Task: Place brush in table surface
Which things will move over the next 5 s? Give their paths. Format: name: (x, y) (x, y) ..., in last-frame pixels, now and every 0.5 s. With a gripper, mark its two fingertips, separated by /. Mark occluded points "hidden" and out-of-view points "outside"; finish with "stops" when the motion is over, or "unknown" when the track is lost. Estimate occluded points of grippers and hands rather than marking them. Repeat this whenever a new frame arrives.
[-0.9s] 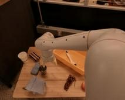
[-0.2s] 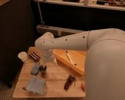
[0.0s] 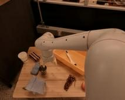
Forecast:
white brush with black bristles: (71, 59) (71, 59) (71, 59) (71, 59) (71, 59) (71, 59) (71, 59) (71, 59) (71, 59) (70, 60) (68, 60)
robot's right gripper: (44, 66)/(56, 65) (44, 66)/(56, 65) (44, 66)/(56, 65) (44, 66)/(56, 65) (44, 66)/(57, 64) (58, 62)/(70, 62) (67, 62)/(79, 63) (65, 59)/(77, 59) (66, 58)/(77, 58) (67, 63)/(76, 63) (66, 66)/(76, 66)

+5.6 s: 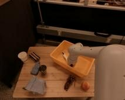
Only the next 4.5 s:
white brush with black bristles: (67, 60) (67, 55) (66, 51) (65, 54) (63, 66) (60, 74) (57, 75) (54, 75) (55, 73) (54, 73)
robot's right gripper: (69, 66)/(71, 66) (69, 62)/(69, 62) (68, 58)/(69, 58) (68, 62)/(69, 62) (68, 74)/(69, 74) (64, 83)/(65, 83) (62, 84)/(62, 83) (57, 83)/(58, 83) (54, 82)/(60, 82) (50, 81)/(63, 81)

